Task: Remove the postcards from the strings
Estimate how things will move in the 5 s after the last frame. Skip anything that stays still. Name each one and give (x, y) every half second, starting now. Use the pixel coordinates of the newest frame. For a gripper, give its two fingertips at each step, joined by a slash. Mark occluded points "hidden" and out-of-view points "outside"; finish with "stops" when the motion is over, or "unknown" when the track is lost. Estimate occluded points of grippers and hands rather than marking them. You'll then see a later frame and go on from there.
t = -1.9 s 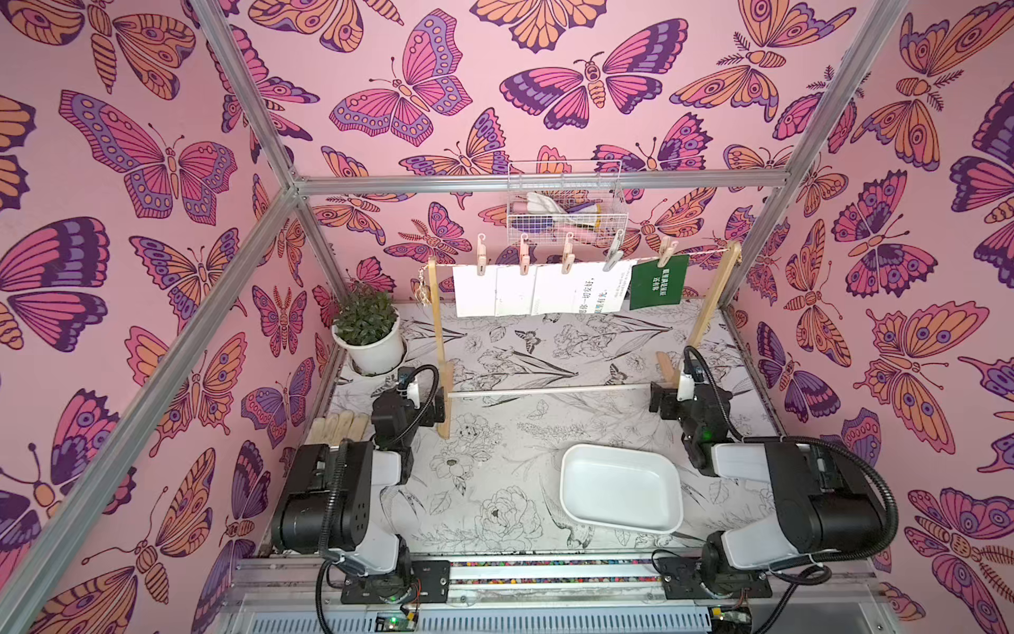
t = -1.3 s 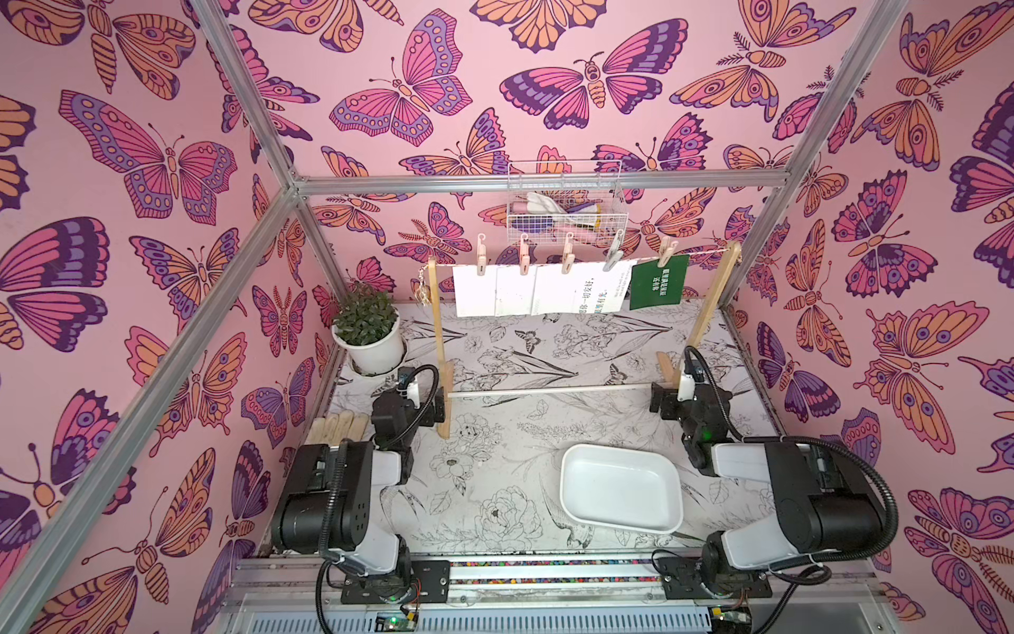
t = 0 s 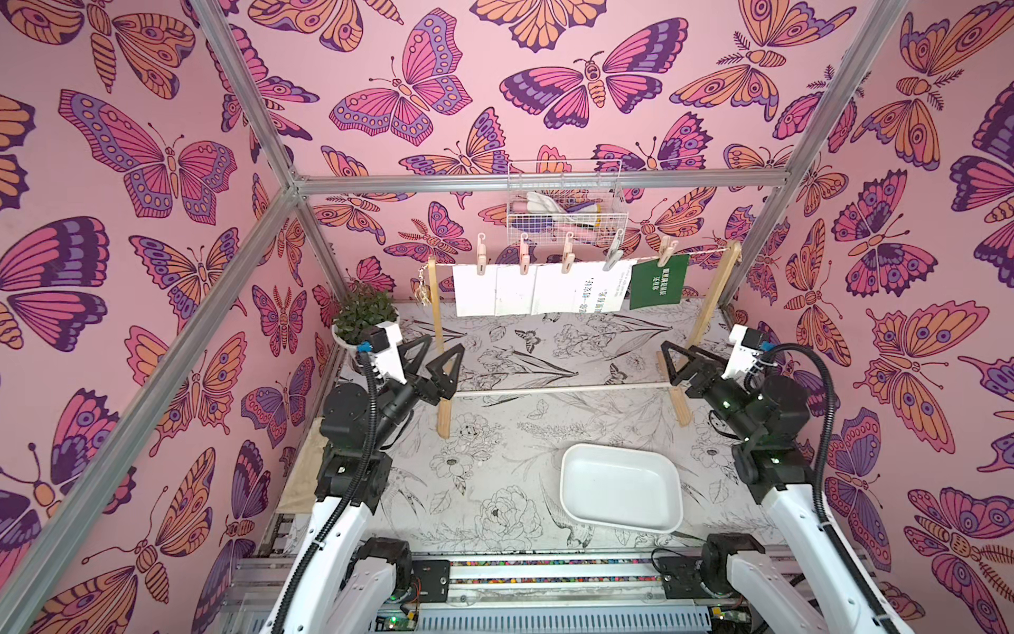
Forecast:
left gripper: (429, 336)/(463, 346) (542, 349)/(570, 379) (601, 332)/(623, 356) (625, 323)/(647, 344) (630, 304)/(655, 319) (631, 297)/(654, 308) (633, 300)/(657, 309) (639, 306)/(656, 307) (649, 306)/(653, 307) stops
right gripper: (662, 344)/(692, 346) (686, 300)/(721, 295) (685, 246)/(726, 236) (669, 239)/(712, 228) (657, 238)/(700, 221) (655, 236)/(697, 220) (656, 235)/(695, 220) (652, 236)/(690, 220) (648, 240)/(684, 221) (644, 245)/(675, 226) (636, 247)/(667, 225)

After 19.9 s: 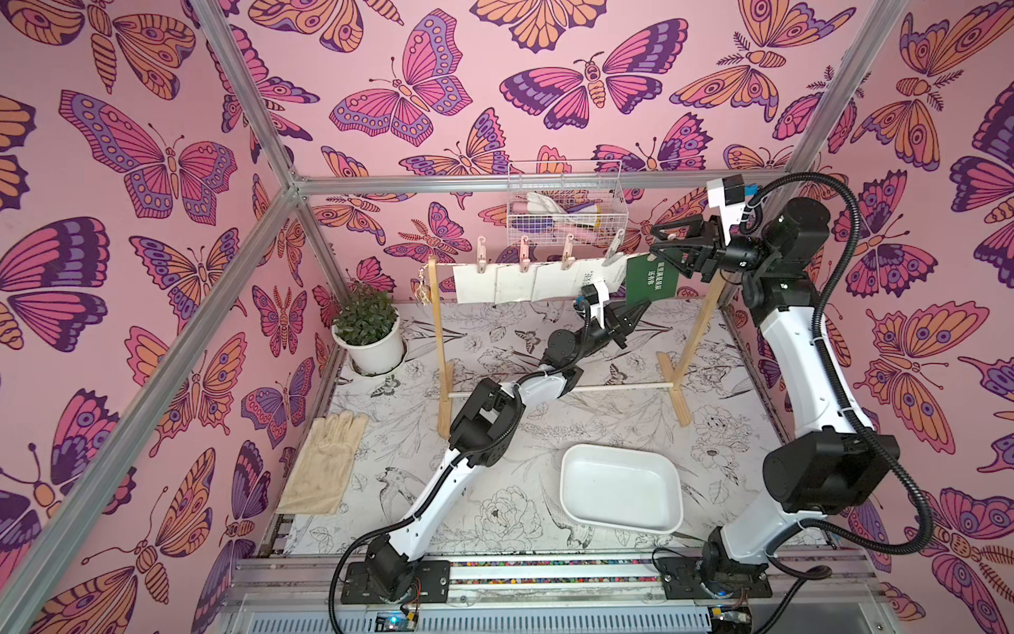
green postcard: (651, 277) (650, 277) (649, 276) (648, 276) (648, 276) (648, 277) (648, 277) (647, 287) (646, 297) stops
left gripper: (648, 298)/(651, 300) (647, 298)/(650, 300) (646, 298)/(649, 300) (644, 298)/(648, 300) (643, 299)/(647, 301) (643, 300)/(646, 301) (643, 300)/(646, 301) (641, 311)/(645, 313) (640, 321)/(643, 323) stops
right gripper: (650, 246)/(651, 228) (647, 246)/(655, 226) (645, 247)/(659, 223) (642, 245)/(656, 221) (638, 240)/(644, 219) (637, 237)/(641, 221) (638, 234)/(640, 223) (639, 232)/(640, 223) (640, 227)/(642, 217) (645, 216)/(651, 207) (645, 225)/(652, 216)

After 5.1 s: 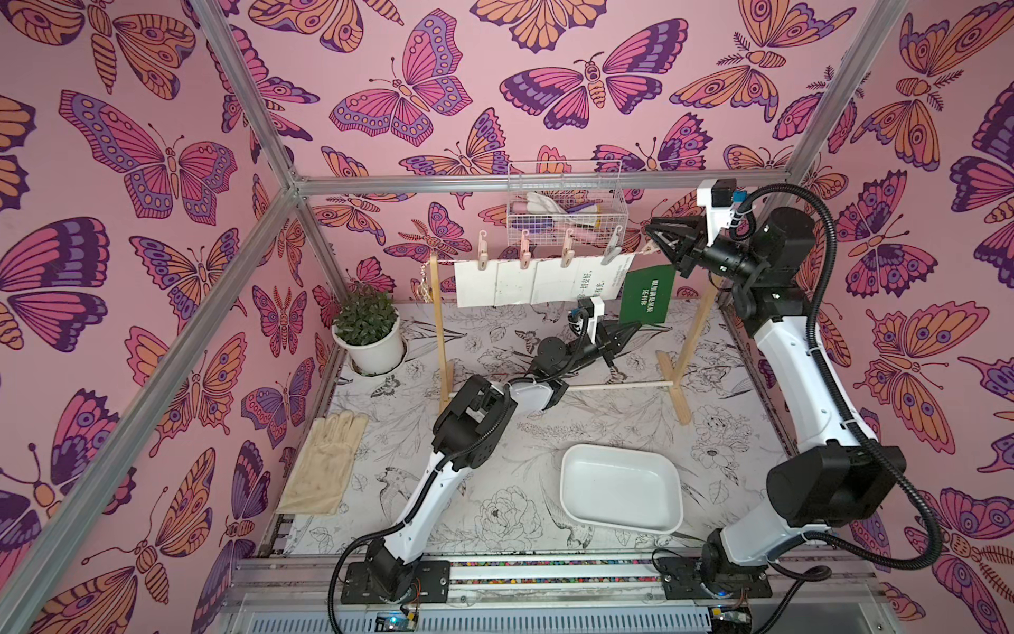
green postcard: (645, 296) (643, 296) (643, 296) (644, 298) (644, 298) (644, 299) (643, 300) (639, 321) (634, 343) (631, 361) (631, 363)
beige clothespin: (653, 243) (650, 257) (651, 260) (652, 260) (654, 261) (655, 262) stops
left gripper: (639, 320)/(642, 322) (637, 320)/(640, 322) (637, 320)/(640, 322) (638, 321)/(641, 323) (638, 322)/(641, 324) (638, 323)/(641, 324) (637, 323)/(640, 325) (627, 342)/(630, 344) (618, 361)/(621, 363) (610, 376)/(613, 379) (612, 377)/(615, 380)
right gripper: (645, 228)/(651, 219) (635, 250)/(643, 236) (640, 246)/(646, 236) (642, 257)/(649, 242) (645, 267)/(653, 251) (648, 276)/(659, 262) (651, 285)/(665, 273) (662, 289)/(669, 270) (674, 293)/(672, 267) (678, 293)/(673, 262) (670, 277)/(677, 246)

